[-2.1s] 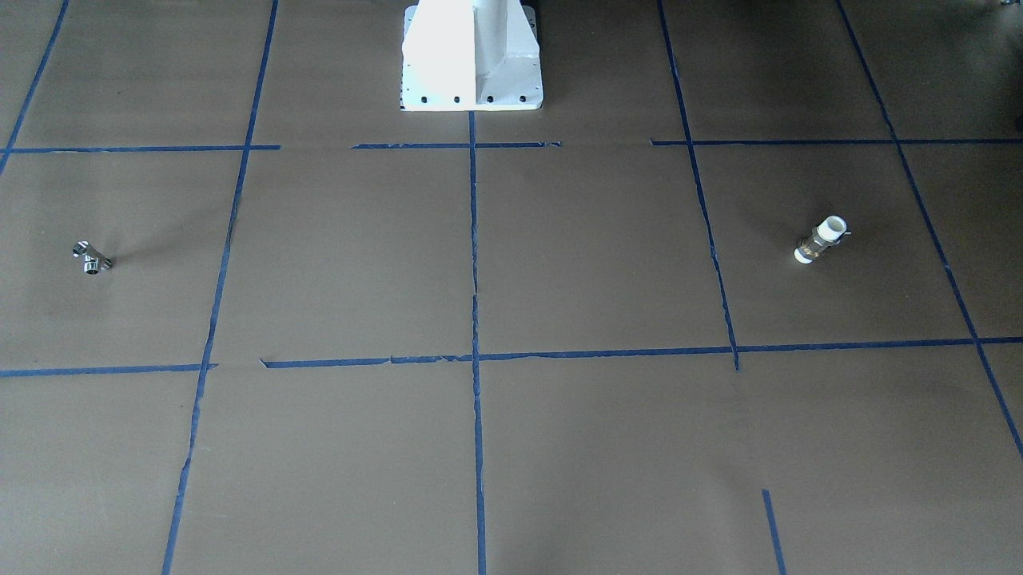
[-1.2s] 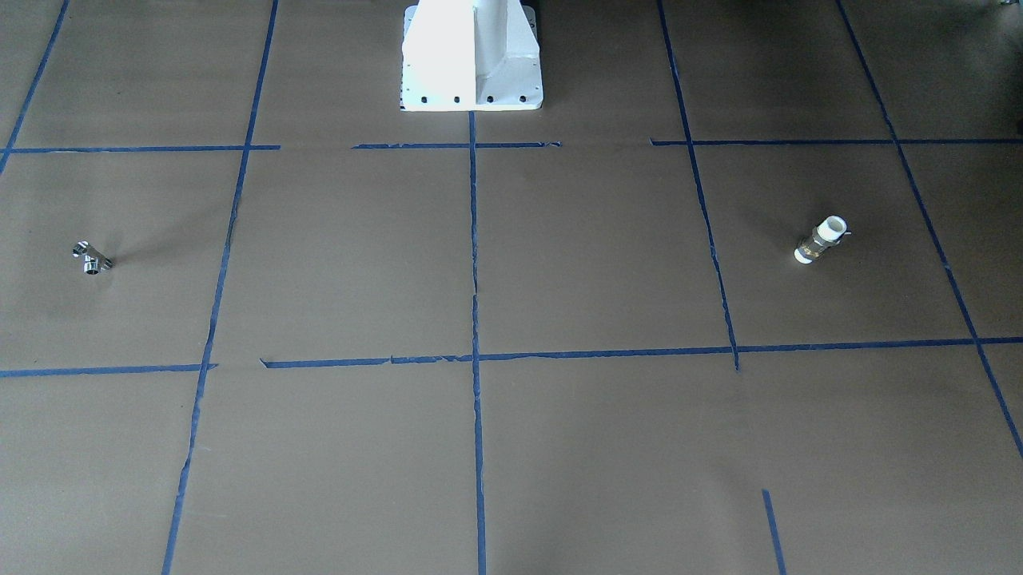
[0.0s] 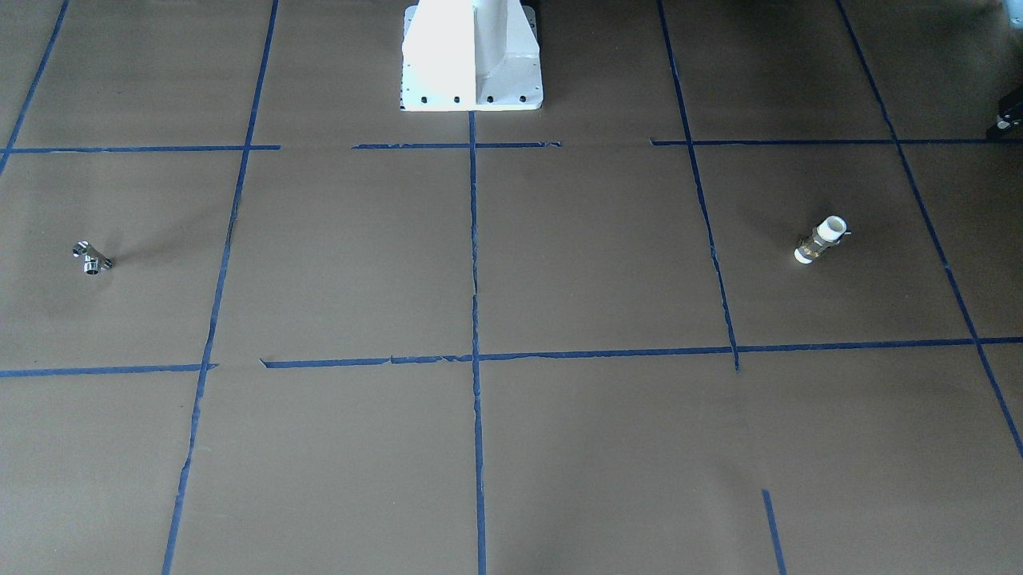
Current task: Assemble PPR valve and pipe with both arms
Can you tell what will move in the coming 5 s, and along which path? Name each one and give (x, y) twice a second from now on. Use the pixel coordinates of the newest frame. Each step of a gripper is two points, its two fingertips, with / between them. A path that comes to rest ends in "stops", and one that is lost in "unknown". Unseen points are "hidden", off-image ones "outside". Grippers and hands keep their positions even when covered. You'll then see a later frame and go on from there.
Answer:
white and brass PPR valve: (820, 240) (820, 240) (820, 240) (820, 240) (820, 240) (820, 240) (820, 240) (811, 240) (788, 241) (675, 235) (563, 230)
robot's left gripper: outside/(990, 138) (944, 186)/(889, 177) (885, 207)/(830, 205) (873, 218)/(818, 216) (856, 227)/(802, 224) (849, 230)/(799, 227) (843, 230)/(804, 228) (829, 231)/(805, 230) (814, 235)/(792, 234) (728, 237)/(707, 233) (581, 215)/(559, 212)

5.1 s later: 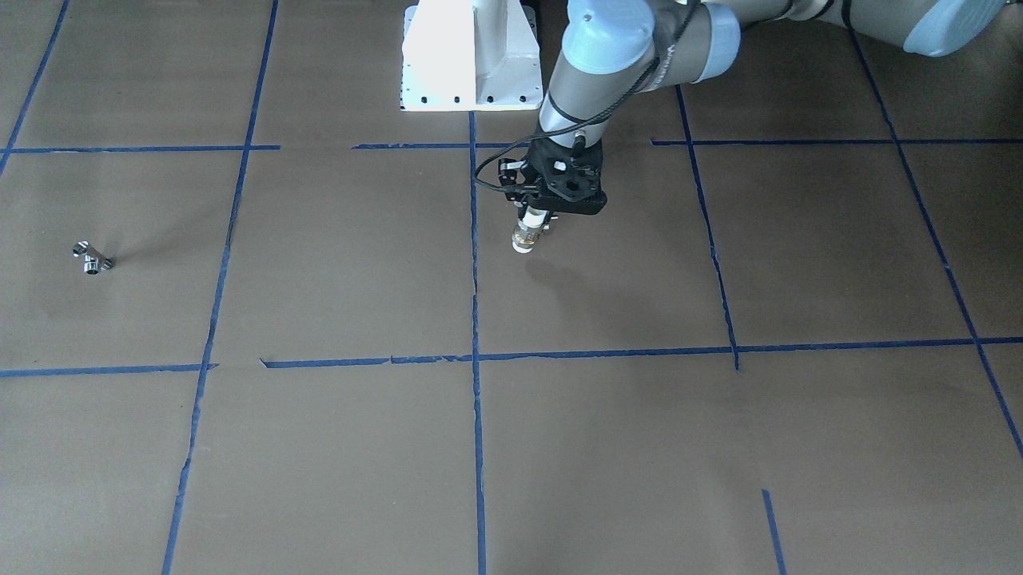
white and brass PPR valve: (531, 228) (505, 233) (479, 238) stops
robot's left gripper: (550, 216)/(528, 214) (501, 227)/(478, 225) (491, 227)/(469, 226) (488, 225)/(467, 223) (488, 225)/(466, 223) (496, 221)/(451, 216) (506, 199)/(455, 193) (516, 193)/(463, 186) (517, 192)/(464, 186) (523, 198)/(472, 190) (525, 197)/(474, 189)
robot's right gripper: outside outside outside outside outside outside (97, 222)/(35, 235) (115, 236)/(55, 245) (125, 242)/(66, 251) (134, 251)/(79, 260) (125, 257)/(100, 261)

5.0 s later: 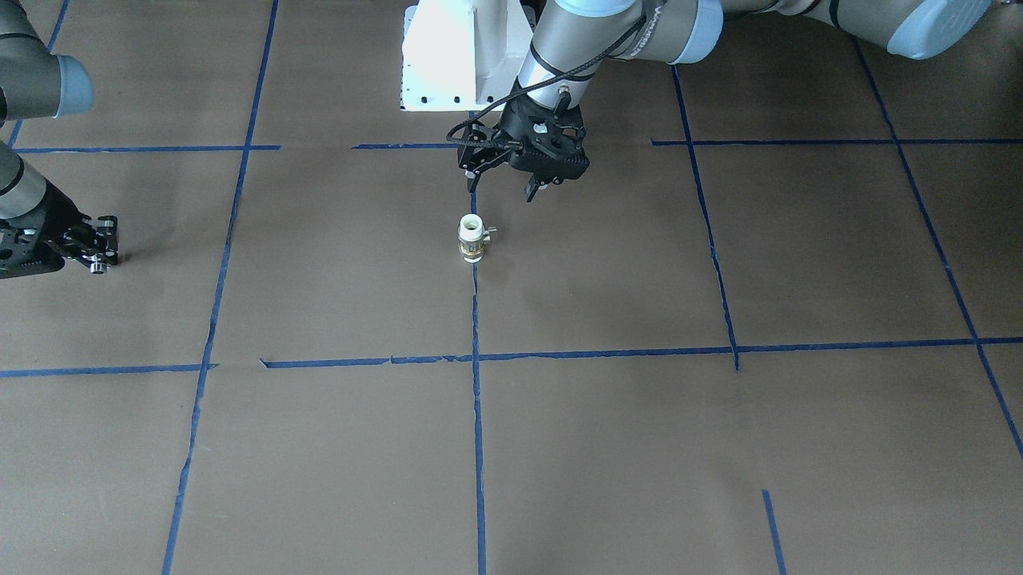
chrome pipe fitting: (96, 256) (121, 249) (249, 225) (381, 201) (445, 194) (456, 202) (468, 210) (470, 212) stops
robot's left gripper: (526, 198)/(474, 189) (535, 187)/(482, 176) (578, 166)/(526, 154) (605, 163)/(555, 154) (618, 161)/(567, 151) stops
robot's right gripper: (126, 257)/(98, 261) (149, 251)/(130, 253) (310, 229)/(294, 230) (434, 198)/(417, 197) (472, 199)/(455, 197) (481, 209)/(464, 207) (481, 214)/(464, 211) (481, 216)/(464, 213) (479, 218)/(462, 215) (478, 224)/(461, 221) (488, 224)/(452, 219)

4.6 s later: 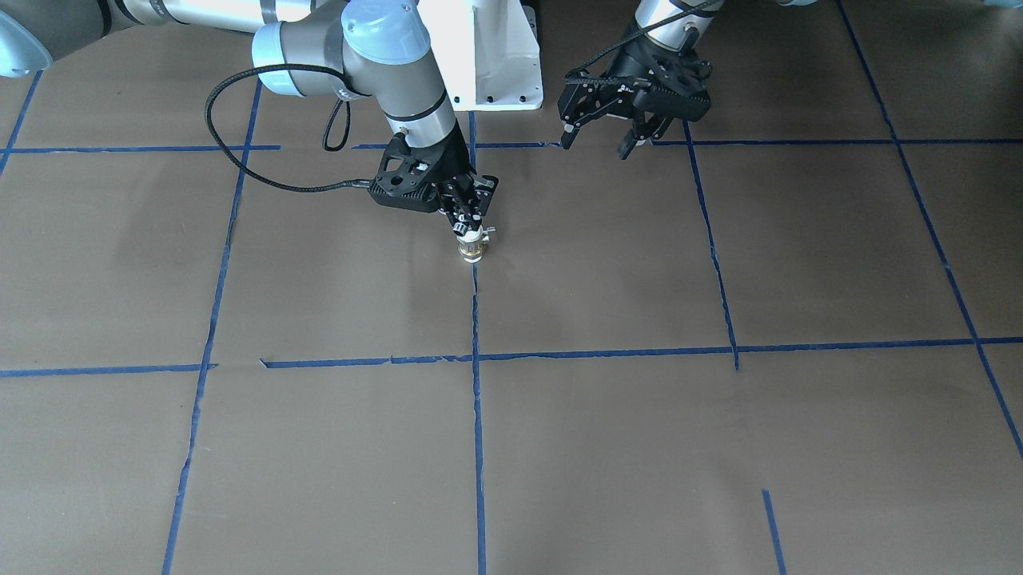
robot's left gripper: (618, 156)/(566, 147) (619, 156)/(567, 147) (646, 157)/(595, 149) (732, 171)/(680, 160) (890, 201)/(834, 183) outside/(983, 197) outside outside stops
robot's right gripper: (478, 225)/(461, 222) (493, 222)/(447, 215) (459, 196)/(406, 192) (293, 205)/(236, 206) (58, 233)/outside outside outside outside outside outside outside

